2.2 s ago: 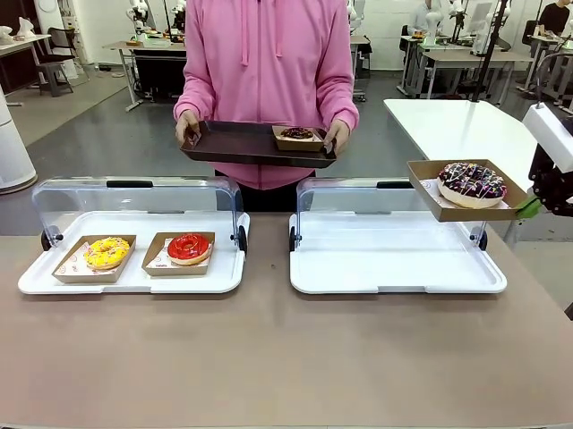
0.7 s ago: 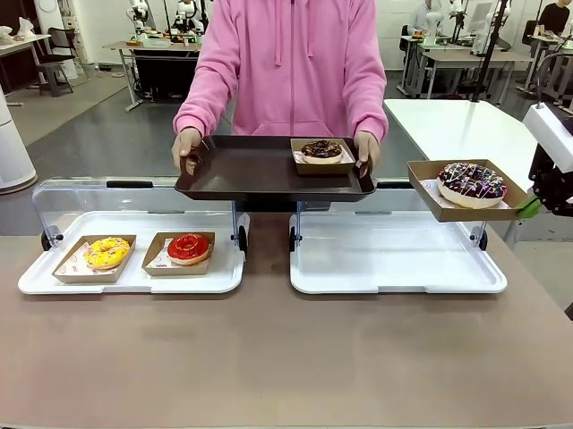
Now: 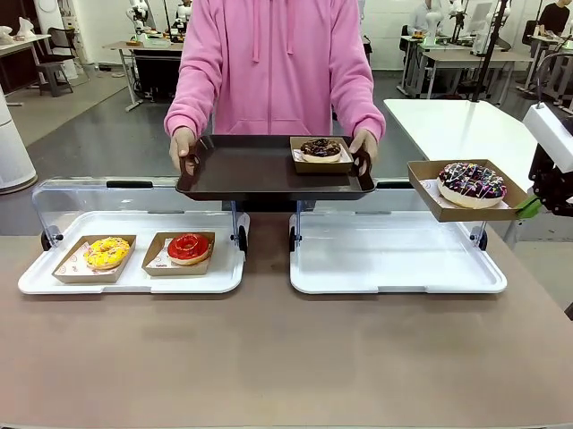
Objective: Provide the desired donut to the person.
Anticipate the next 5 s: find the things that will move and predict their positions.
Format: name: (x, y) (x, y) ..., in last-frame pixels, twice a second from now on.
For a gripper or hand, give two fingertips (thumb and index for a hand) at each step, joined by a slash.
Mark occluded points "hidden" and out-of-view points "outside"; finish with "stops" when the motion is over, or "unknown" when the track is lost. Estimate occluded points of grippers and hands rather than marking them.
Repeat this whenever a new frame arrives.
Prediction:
sprinkled chocolate donut in cardboard box: (469, 189) (373, 130) (269, 114) (227, 137) (239, 153) (246, 158) (246, 160) (246, 160) (264, 154) (313, 142) (361, 130)
dark brown serving tray: (275, 168) (275, 168) (275, 168) (275, 168) (275, 168) (275, 168) (275, 168) (274, 167) (288, 159) (329, 146) (369, 132)
chocolate donut in cardboard box: (321, 155) (320, 154) (320, 154) (320, 154) (320, 154) (320, 154) (320, 154) (319, 153) (325, 145) (344, 131) (363, 117)
hand on the left: (184, 155)/(189, 172) (183, 155)/(189, 172) (183, 155)/(189, 172) (183, 155)/(189, 172) (183, 155)/(189, 172) (183, 155)/(189, 172) (184, 155)/(189, 172) (183, 153)/(189, 171) (211, 150)/(216, 166) (281, 147)/(285, 160) (351, 144)/(355, 153)
hand on the right: (353, 151)/(362, 172) (350, 149)/(361, 172) (350, 148)/(361, 172) (350, 149)/(361, 172) (350, 150)/(361, 172) (350, 151)/(361, 172) (350, 151)/(361, 173) (349, 150)/(359, 171) (352, 142)/(362, 159) (364, 125)/(375, 136) (377, 109)/(388, 114)
robot's right gripper: (521, 212)/(521, 213) (426, 132)/(426, 133) (288, 106)/(288, 106) (242, 150)/(242, 151) (257, 160)/(257, 160) (263, 165)/(262, 170) (262, 148)/(254, 168) (260, 150)/(251, 168) stops

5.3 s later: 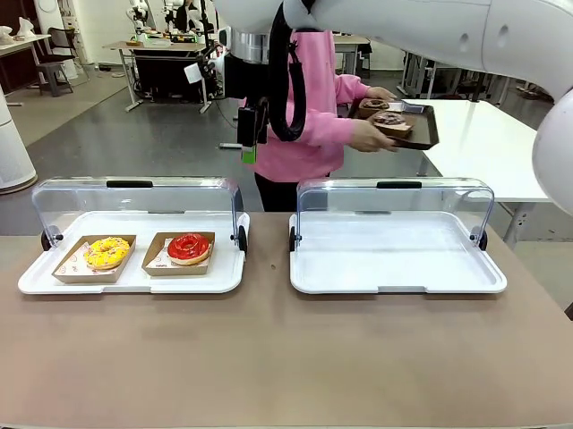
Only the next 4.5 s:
sprinkled chocolate donut in cardboard box: (390, 123) (450, 145) hidden hidden hidden (491, 164) stops
dark brown serving tray: (393, 124) (449, 144) (470, 152) (481, 159) (491, 164) stops
chocolate donut in cardboard box: (374, 108) (426, 130) hidden hidden hidden (459, 149) stops
hand on the left: (393, 142)/(397, 149) (462, 156)/(461, 163) (483, 157)/(481, 165) (492, 155)/(489, 164) (479, 158)/(475, 168) (394, 176)/(389, 186) (378, 175)/(372, 188) (357, 190)/(349, 201) (356, 198)/(347, 209) (362, 202)/(354, 212)
hand on the right: (384, 99)/(396, 100) (414, 114)/(422, 114) (429, 119)/(436, 118) (441, 121)/(448, 118) (450, 122)/(457, 119) outside outside outside outside outside
robot's right gripper: (261, 144)/(249, 163) (348, 96)/(337, 108) (464, 152)/(461, 178) (464, 152)/(461, 178) (464, 152)/(461, 178) (474, 185)/(473, 214) (462, 147)/(459, 174) (480, 146)/(475, 172) (499, 144)/(488, 172) (493, 139)/(482, 168)

